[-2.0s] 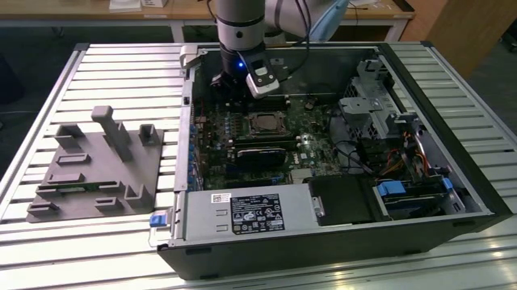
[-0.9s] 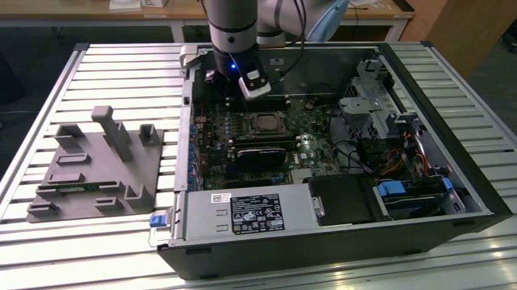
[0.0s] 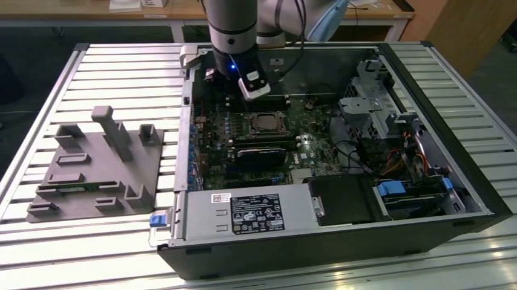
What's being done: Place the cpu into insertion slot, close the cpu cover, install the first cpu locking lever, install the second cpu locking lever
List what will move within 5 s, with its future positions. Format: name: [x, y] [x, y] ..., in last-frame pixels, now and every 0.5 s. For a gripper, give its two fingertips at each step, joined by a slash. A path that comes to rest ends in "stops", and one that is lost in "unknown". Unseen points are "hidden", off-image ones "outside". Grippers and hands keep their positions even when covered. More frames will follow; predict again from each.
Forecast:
first metal CPU locking lever: [245, 101] [248, 101] [255, 103] [262, 107] stops
gripper: [240, 107]/[240, 107] [243, 107]/[243, 107] [248, 106]/[248, 106] [254, 106]/[254, 106] [259, 106]/[259, 106] stops

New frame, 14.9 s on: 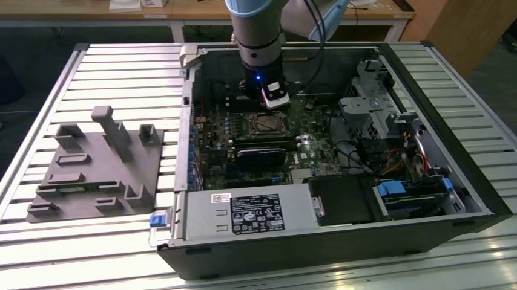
gripper: [270, 114]/[270, 114] [270, 113]/[270, 113] [271, 111]/[270, 111] [270, 111]/[270, 111] [269, 115]/[269, 115] [268, 118]/[268, 118] [268, 123]/[268, 123] [269, 126]/[269, 126] [269, 126]/[269, 126] [269, 124]/[269, 124] [270, 121]/[269, 121]

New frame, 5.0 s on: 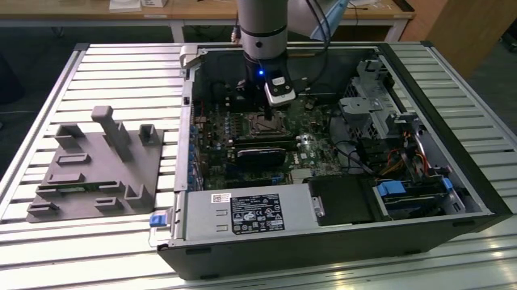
gripper: [270, 121]/[269, 121] [270, 120]/[269, 120] [270, 120]/[269, 120] [270, 120]/[269, 120] [270, 119]/[270, 119] [270, 119]/[270, 119] [271, 122]/[271, 122] [273, 126]/[273, 126] [275, 130]/[275, 130] stops

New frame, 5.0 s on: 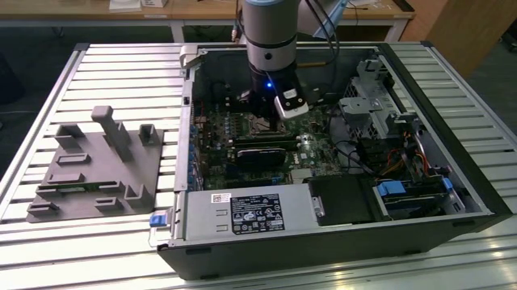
gripper: [274, 132]/[274, 132] [273, 132]/[273, 132] [270, 133]/[270, 133] [266, 134]/[266, 134] [264, 134]/[264, 134] [264, 135]/[264, 135] [263, 134]/[263, 134] [262, 135]/[261, 135] stops

